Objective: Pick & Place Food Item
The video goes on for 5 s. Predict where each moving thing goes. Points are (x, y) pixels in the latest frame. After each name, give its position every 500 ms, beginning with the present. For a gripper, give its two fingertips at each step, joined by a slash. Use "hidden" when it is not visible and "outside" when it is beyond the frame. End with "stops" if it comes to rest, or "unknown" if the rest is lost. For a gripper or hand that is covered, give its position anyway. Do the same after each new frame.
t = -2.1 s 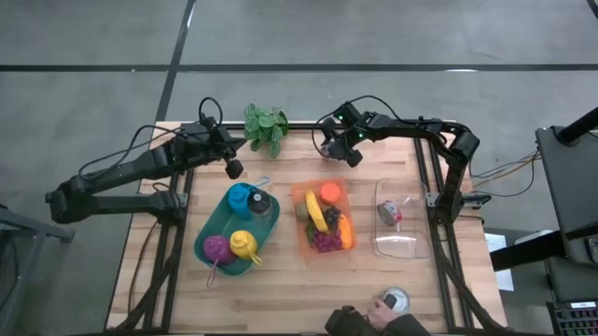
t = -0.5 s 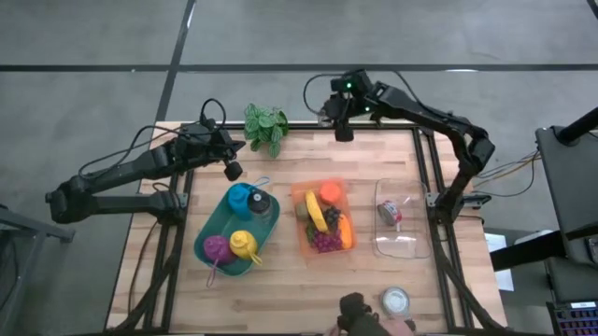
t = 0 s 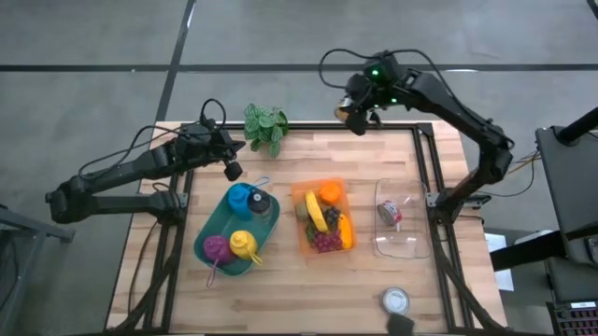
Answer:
green-labeled tin can: (344, 110) (381, 126) (402, 163) (415, 193) (409, 204) (408, 207) stops
robot's right gripper: (339, 110)/(342, 102) (375, 125)/(381, 119) (396, 151)/(404, 147) (408, 182)/(417, 180) (405, 193)/(414, 192) (403, 196)/(414, 195) (400, 197)/(413, 195) (397, 197)/(413, 195) (396, 187)/(413, 184) (385, 160)/(397, 152) (353, 172)/(361, 161)

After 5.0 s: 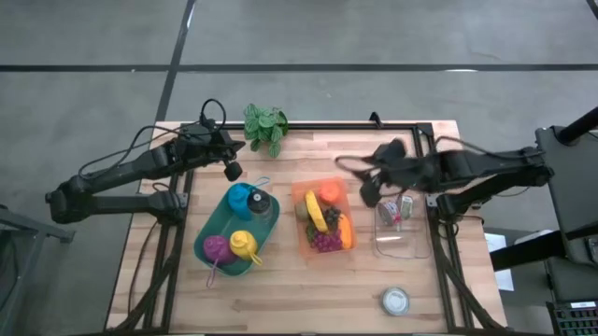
flat silver tin can: (395, 301) (395, 301) (395, 301) (395, 301) (394, 301) (374, 300) (345, 295) (332, 290) stops
robot's right gripper: (353, 172)/(361, 161) (330, 219)/(337, 207) (374, 263)/(381, 249) (404, 296)/(412, 283) (398, 301)/(406, 289) (372, 309)/(381, 298) (335, 299)/(343, 288) (322, 292)/(329, 279) (318, 277)/(324, 263) (323, 266)/(328, 251) (321, 265)/(327, 251)

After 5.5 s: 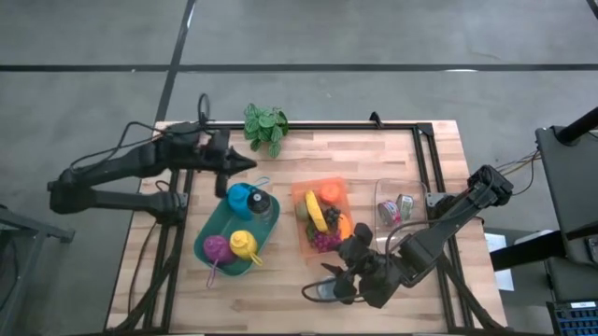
robot's left gripper: (257, 164)/(257, 164) (238, 212)/(238, 212) (242, 278)/(242, 278) (268, 312)/(268, 312) (280, 332)/(280, 332) (290, 331)/(290, 331) (293, 324)/(293, 324) (294, 320)/(294, 320) (302, 309)/(302, 309) (302, 313)/(302, 313) (306, 318)/(306, 318)
robot's right gripper: (322, 264)/(328, 249) (326, 263)/(331, 247) (331, 259)/(335, 243) (332, 258)/(336, 242) (336, 261)/(339, 245) (345, 268)/(348, 252) (348, 278)/(351, 264) (348, 292)/(348, 276) (343, 298)/(344, 282) (338, 306)/(338, 291) (334, 308)/(334, 293)

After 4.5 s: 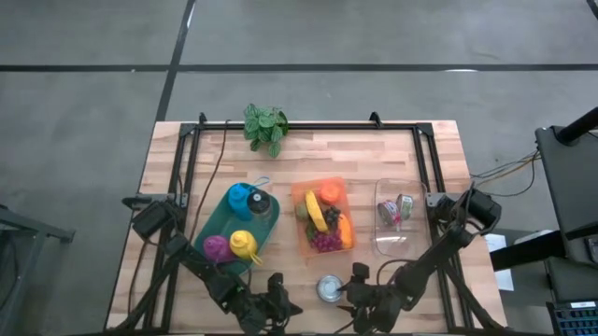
flat silver tin can: (330, 288) (325, 289) (317, 287) (317, 291) stops
robot's left gripper: (302, 313)/(302, 313) (306, 318)/(306, 318) (303, 320)/(303, 320) (302, 312)/(302, 312) (301, 311)/(301, 311) (305, 307)/(305, 307) (305, 308)/(305, 308) (307, 307)/(307, 307) (308, 303)/(308, 303) (297, 298)/(297, 298) (292, 298)/(292, 298)
robot's right gripper: (338, 306)/(338, 291) (334, 308)/(334, 293) (326, 306)/(325, 291) (326, 316)/(323, 301) (325, 314)/(320, 299) (331, 292)/(330, 278) (333, 304)/(332, 289) (342, 296)/(342, 281) (340, 297)/(340, 283) (329, 305)/(330, 290) (326, 302)/(328, 287)

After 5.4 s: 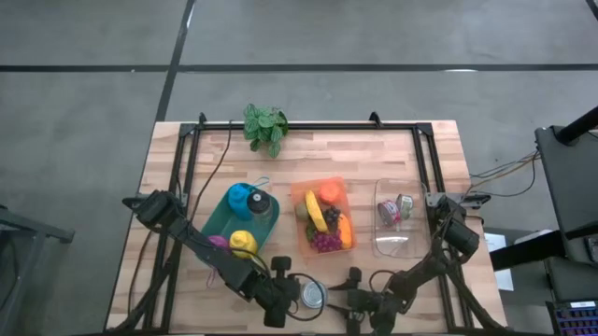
flat silver tin can: (314, 294) (308, 293) (300, 290) (300, 290) (299, 291) stops
robot's left gripper: (295, 294)/(295, 294) (295, 294)/(295, 294) (294, 294)/(294, 294) (286, 295)/(286, 295) (282, 291)/(282, 291) (284, 292)/(284, 292) (284, 293)/(284, 293) (282, 296)/(282, 296) (286, 295)/(286, 295) stops
robot's right gripper: (324, 300)/(326, 286) (318, 298)/(320, 284) (311, 297)/(312, 282) (311, 297)/(313, 283) (311, 297)/(313, 283) (307, 299)/(308, 284) (307, 299)/(308, 284) (301, 305)/(302, 290) (298, 307)/(298, 291) stops

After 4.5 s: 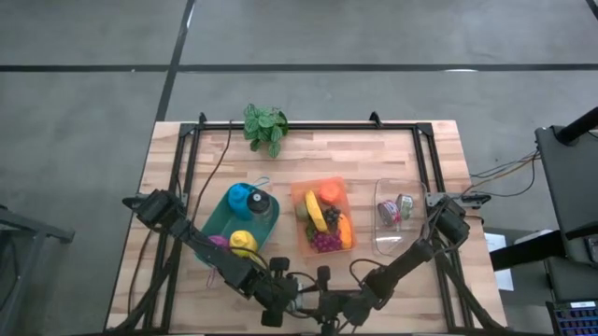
robot's left gripper: (292, 295)/(292, 295) (290, 295)/(290, 295) (280, 301)/(280, 301) (279, 302)/(279, 302) (278, 261)/(278, 261) (278, 262)/(278, 262) (270, 265)/(270, 265) (237, 254)/(237, 254) (199, 276)/(199, 276) (188, 283)/(188, 283) (190, 284)/(190, 284)
robot's right gripper: (296, 307)/(296, 291) (297, 305)/(296, 290) (299, 305)/(299, 290) (299, 305)/(299, 290) (301, 298)/(302, 283) (302, 304)/(301, 289) (314, 290)/(314, 274) (331, 301)/(323, 288) (319, 296)/(308, 284) (299, 300)/(288, 290) (293, 308)/(280, 299)

